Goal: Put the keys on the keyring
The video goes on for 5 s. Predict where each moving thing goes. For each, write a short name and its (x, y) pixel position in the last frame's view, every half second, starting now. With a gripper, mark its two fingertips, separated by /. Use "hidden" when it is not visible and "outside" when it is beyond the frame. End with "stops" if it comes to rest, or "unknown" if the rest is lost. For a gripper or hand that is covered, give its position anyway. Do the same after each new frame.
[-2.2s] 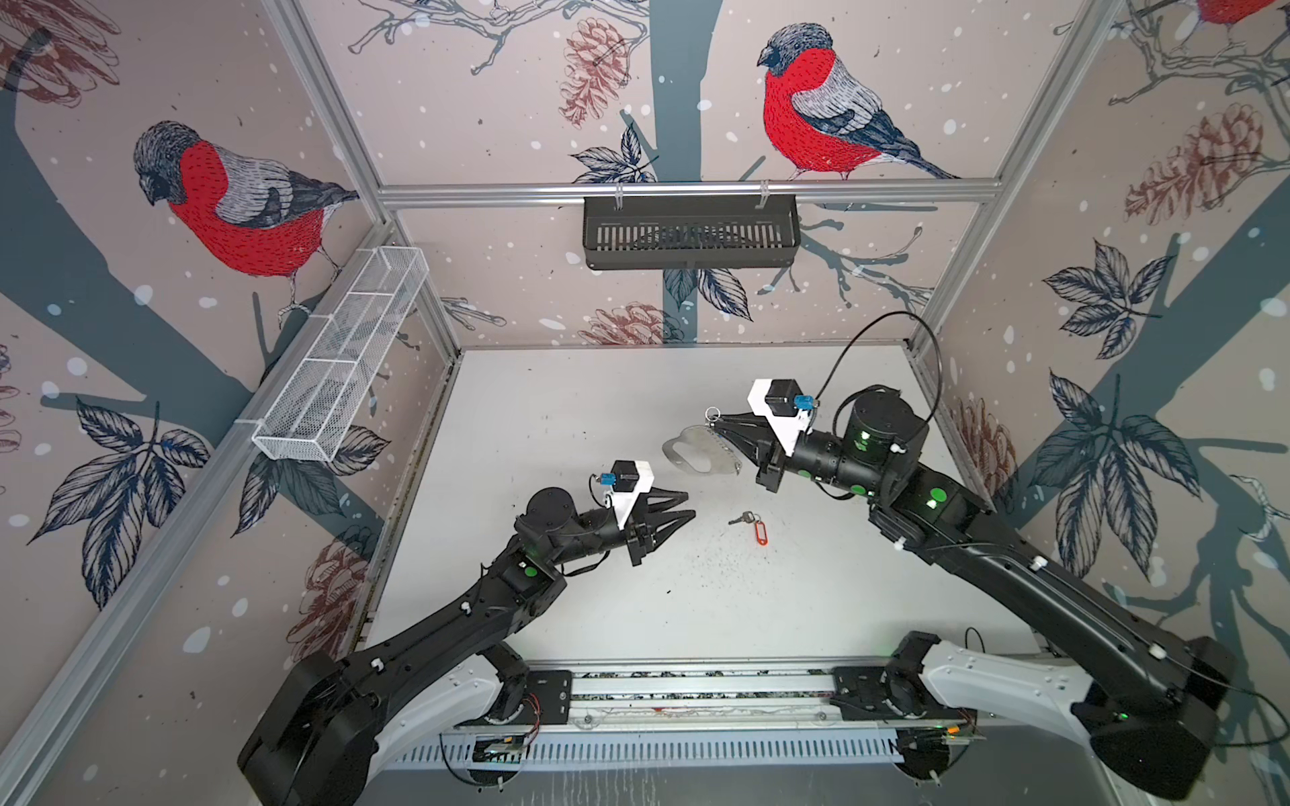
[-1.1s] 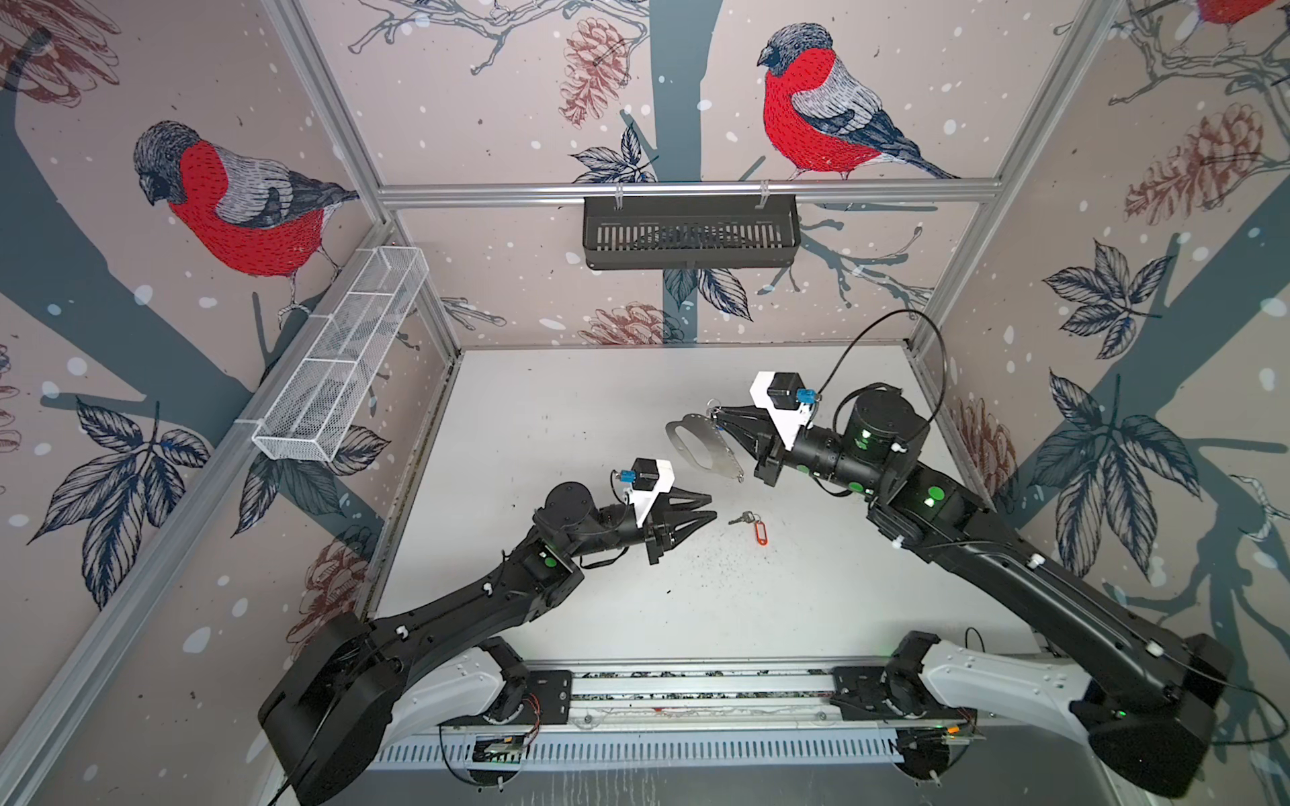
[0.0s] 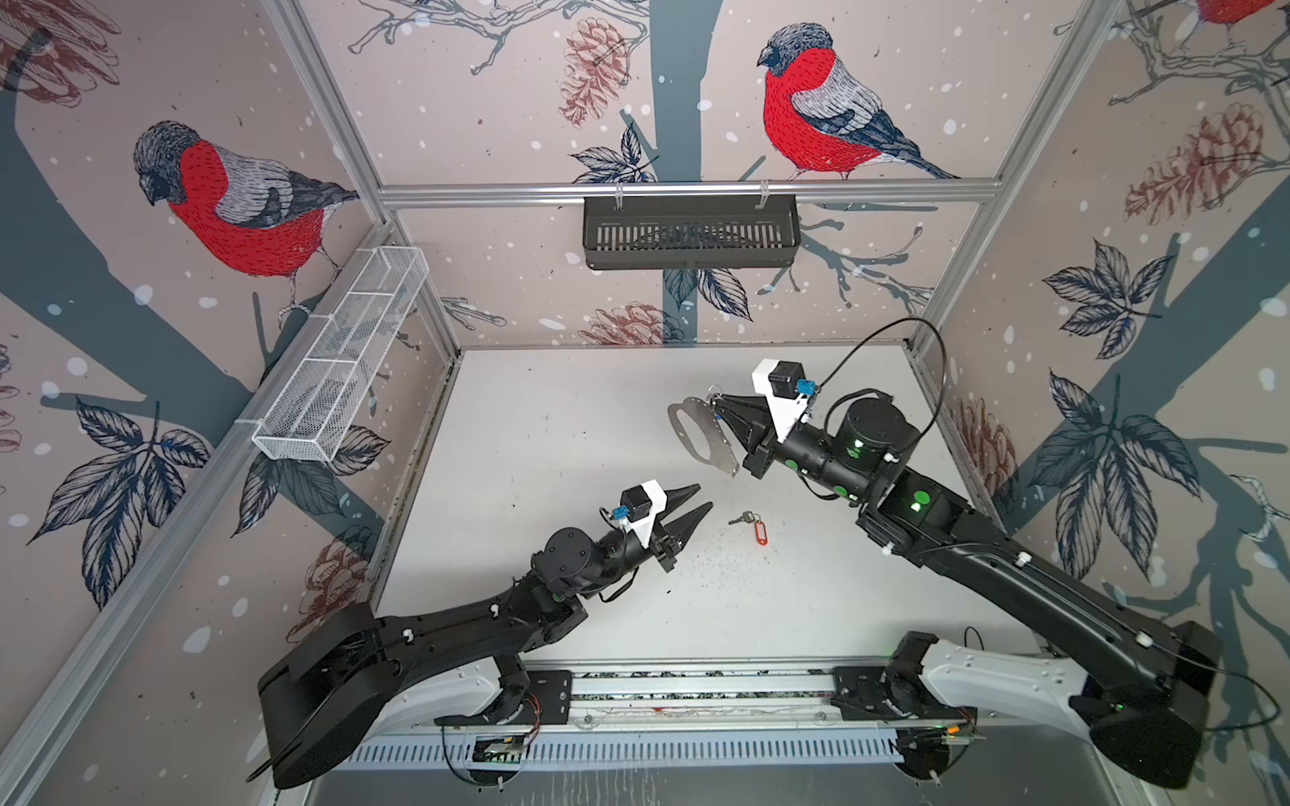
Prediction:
robot's left gripper: (700, 488)/(711, 503) (719, 487)/(729, 502) (726, 478)/(736, 490) (726, 470)/(734, 478) (726, 468)/(735, 476) (725, 464)/(733, 472) (722, 461)/(732, 469) (717, 458)/(724, 463) (711, 456)/(711, 456) (707, 461)/(708, 462) (705, 465)/(705, 465)
robot's right gripper: (713, 401)/(714, 399) (710, 399)/(712, 397) (708, 401)/(710, 399) (705, 403)/(706, 401) (703, 404)/(705, 402) (701, 406)/(703, 404) (701, 407)/(702, 405) (698, 410)/(700, 408) (697, 412)/(698, 410) (707, 399)/(709, 398) (728, 377)/(730, 375)

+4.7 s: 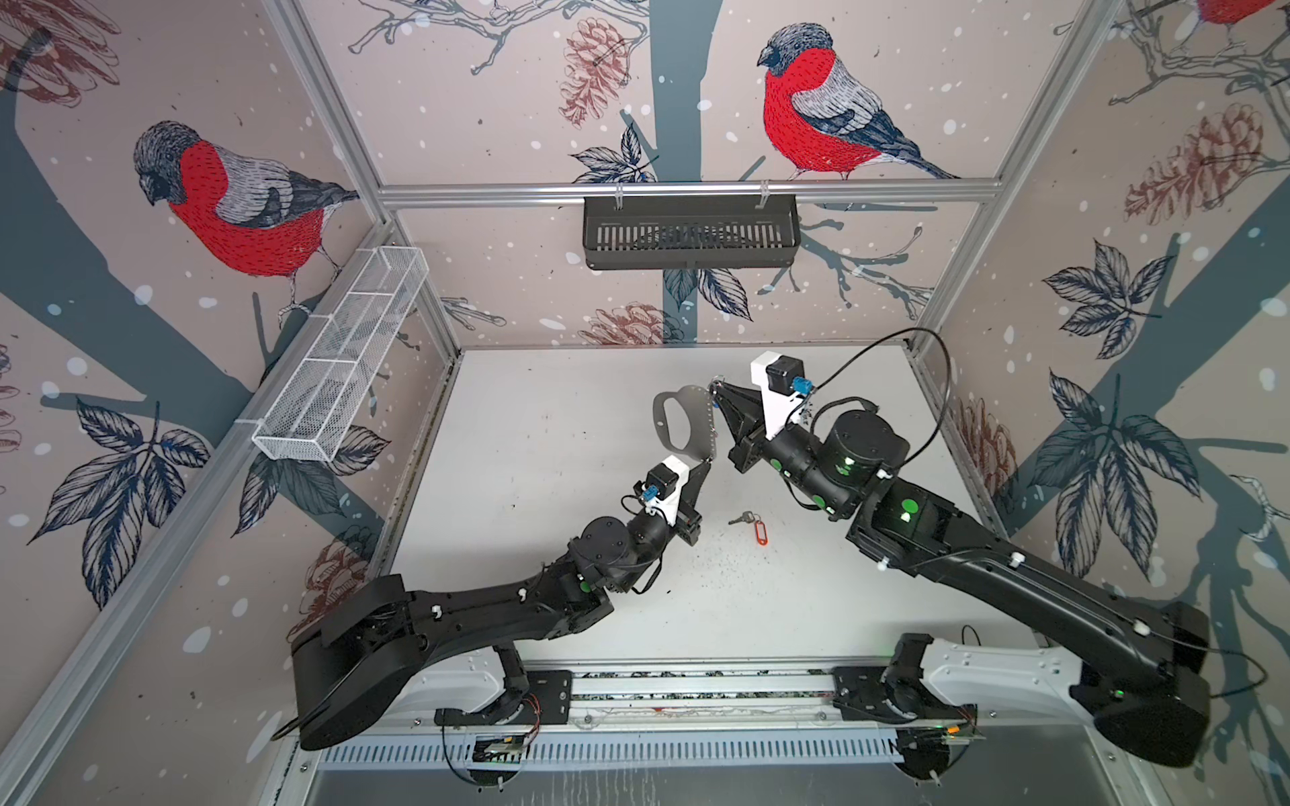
flat metal keyring plate: (685, 421) (712, 408) (713, 401) (727, 400) (729, 414) (691, 411) (644, 407) (704, 472) (721, 492) (687, 471) (694, 490)
key with blue tag: hidden (734, 391) (738, 403) (753, 412) (757, 432) (694, 431) (623, 427) (732, 508) (780, 548) hidden hidden
robot's left gripper: (708, 465)/(709, 465) (701, 464)/(701, 465) (696, 455)/(697, 455) (695, 442)/(696, 442) (686, 417)/(687, 417) (676, 410)/(676, 410) (665, 408)/(666, 409) (686, 445)/(686, 445) (700, 476)/(701, 477) stops
robot's right gripper: (713, 387)/(715, 386) (736, 375)/(738, 374) (741, 393)/(743, 392) (757, 397)/(759, 396) (757, 423)/(759, 422) (742, 449)/(747, 443) (740, 465)/(749, 452) (722, 471)/(734, 451) (711, 476)/(718, 459) (708, 480)/(711, 472) (704, 482)/(705, 477)

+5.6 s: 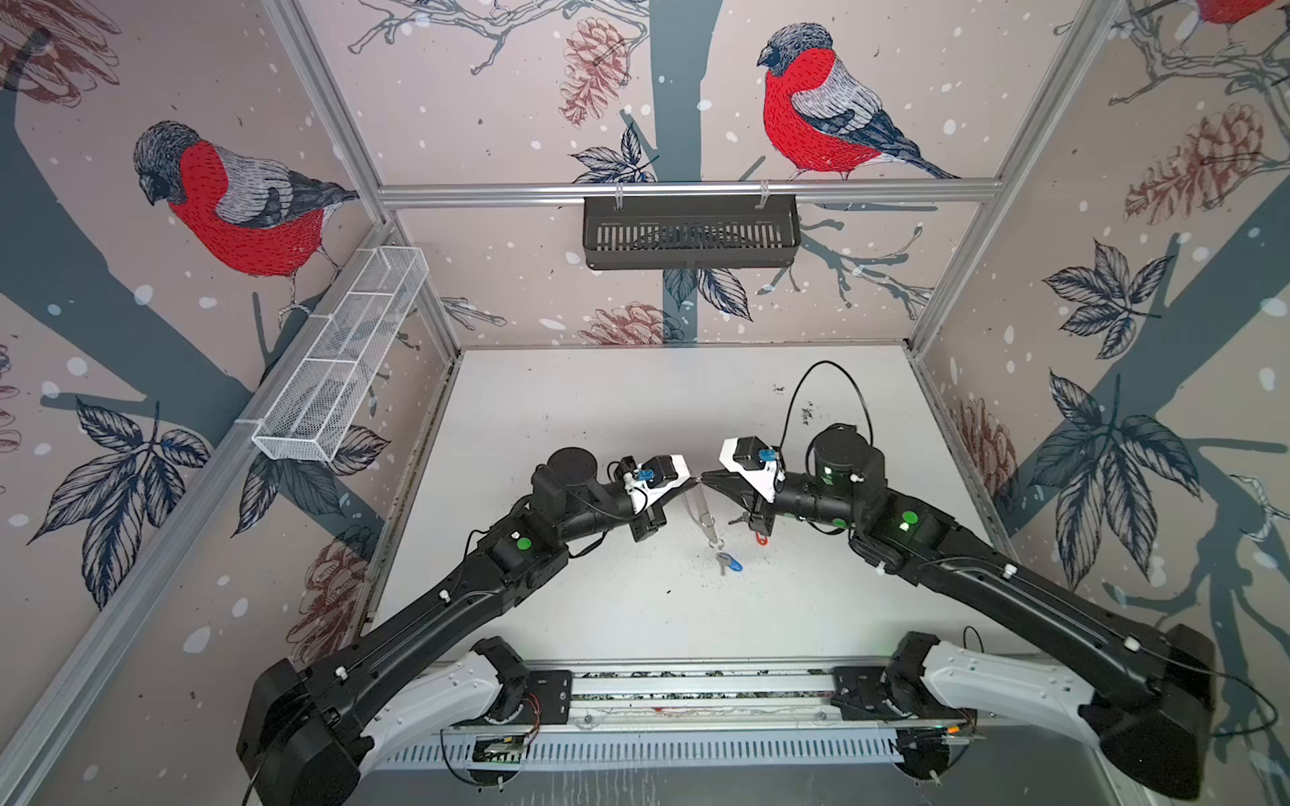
key with blue tag: (730, 562) (721, 567) (730, 575) (717, 551) (712, 568) (703, 552) (696, 544) (699, 565) (701, 564) (692, 560) (693, 541)

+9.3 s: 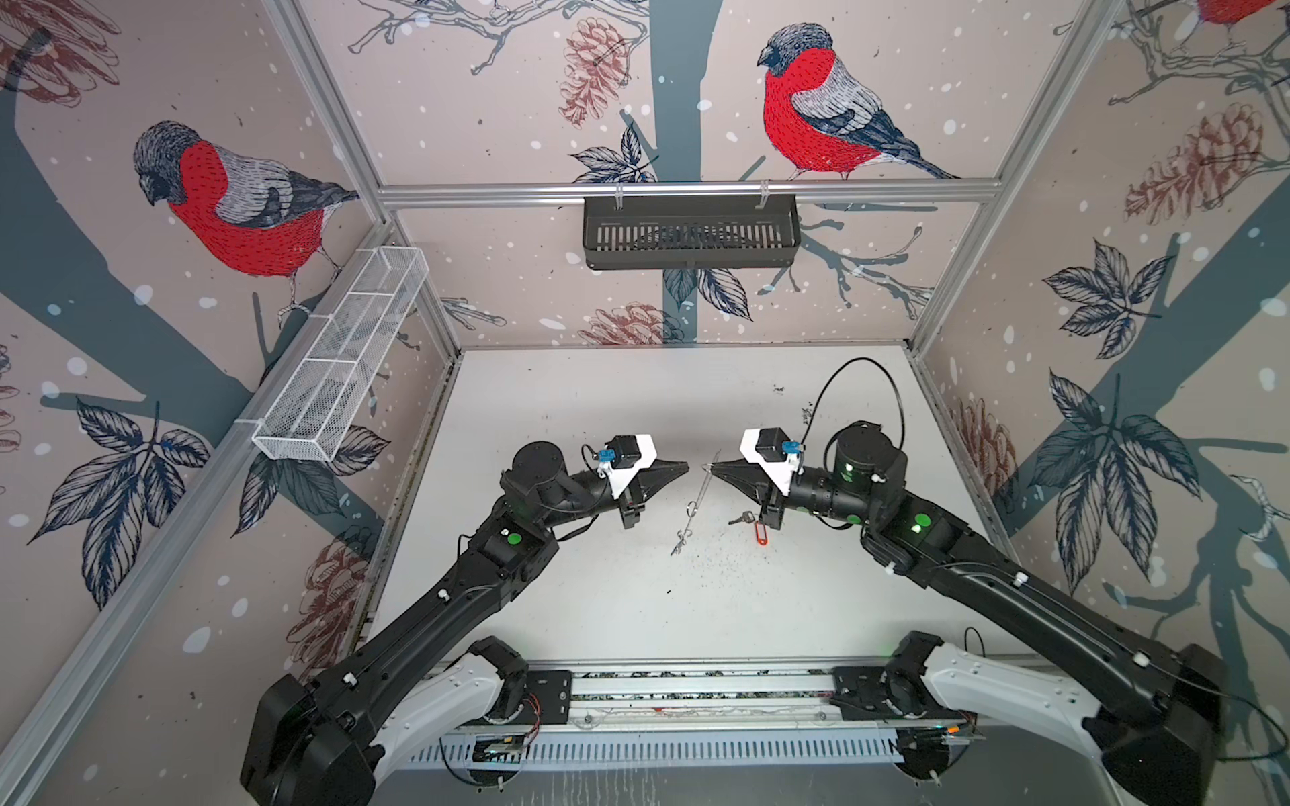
flat metal keyring plate: (701, 490) (701, 480) (702, 494) (703, 508) (702, 499) (695, 479) (697, 462) (709, 460) stops
key with blue tag: (679, 544) (701, 526) (696, 546) (691, 566) (705, 555) (703, 526) (704, 502) (715, 500) (734, 512) (732, 509) (728, 498)
robot's left gripper: (687, 465)/(688, 468) (704, 474)/(706, 480) (700, 469)/(704, 481) (697, 462)/(701, 475) (702, 472)/(702, 473) (692, 453)/(692, 453) (688, 413)/(689, 413) (697, 405)/(698, 406) (705, 424)/(706, 424) stops
robot's right gripper: (713, 469)/(713, 469) (709, 473)/(709, 472) (709, 474)/(709, 473) (708, 477)/(708, 476) (706, 475)/(706, 475) (717, 469)/(729, 447) (728, 453)/(745, 436) (735, 446)/(753, 434) (747, 474)/(765, 468) (753, 516)/(772, 514) (752, 525)/(767, 524)

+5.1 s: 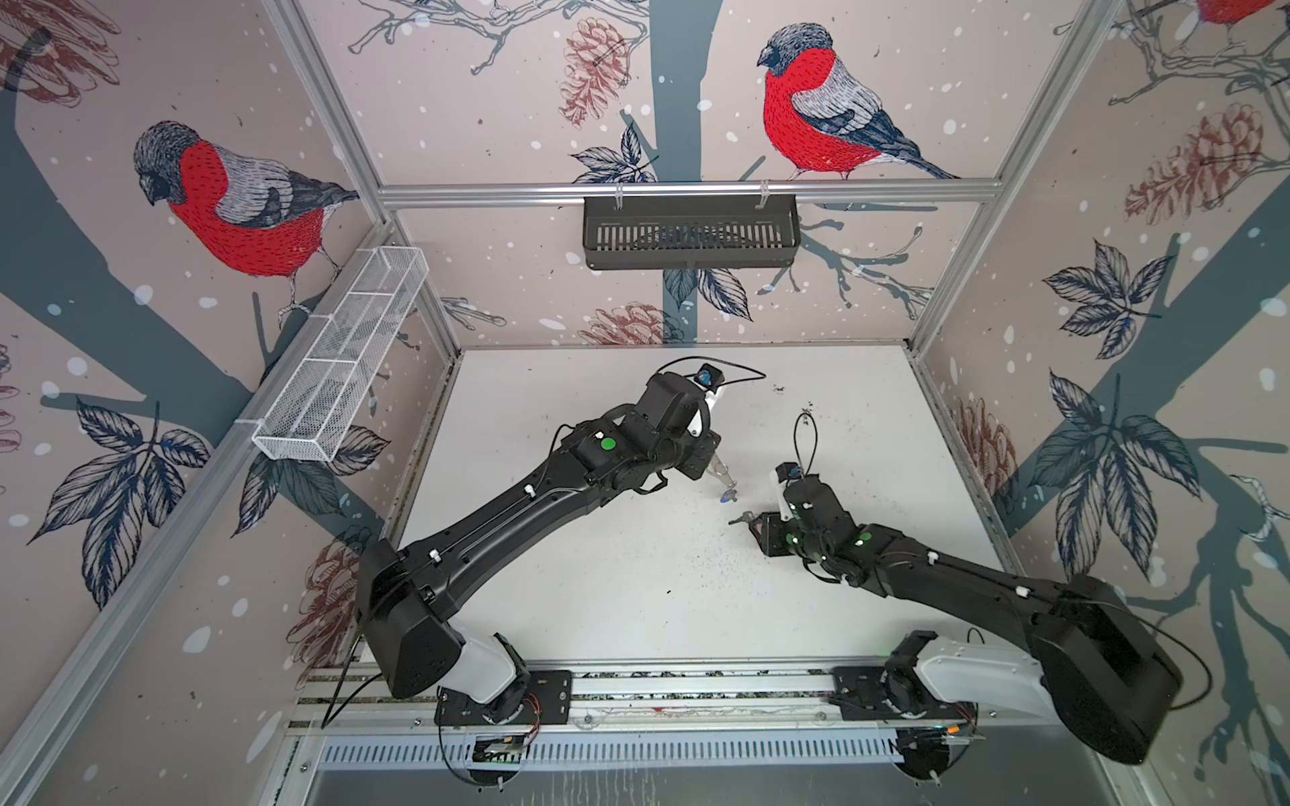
flat metal keyring plate: (716, 463) (708, 468) (705, 470) (706, 469) (705, 473) (709, 478) (717, 483) (722, 487) stops
key with blue tag: (728, 496) (718, 498) (714, 498) (715, 496) (713, 499) (716, 506) (721, 520) stops
key with red tag: (754, 526) (754, 526) (754, 526) (752, 526) (748, 513) (744, 480) (736, 475) stops
robot's left gripper: (704, 433)/(705, 434) (699, 435)/(700, 435) (698, 435)/(699, 436) (698, 435)/(699, 435) (695, 437)/(696, 437) (704, 446)/(705, 446) (714, 458)/(715, 458) (720, 463)/(721, 464) stops
robot's right gripper: (751, 525)/(766, 525) (750, 523)/(765, 522) (750, 517)/(762, 517) (752, 519)/(757, 519) (753, 504)/(753, 504) (749, 466)/(749, 466) (736, 463)/(736, 463) (730, 462)/(730, 462) stops

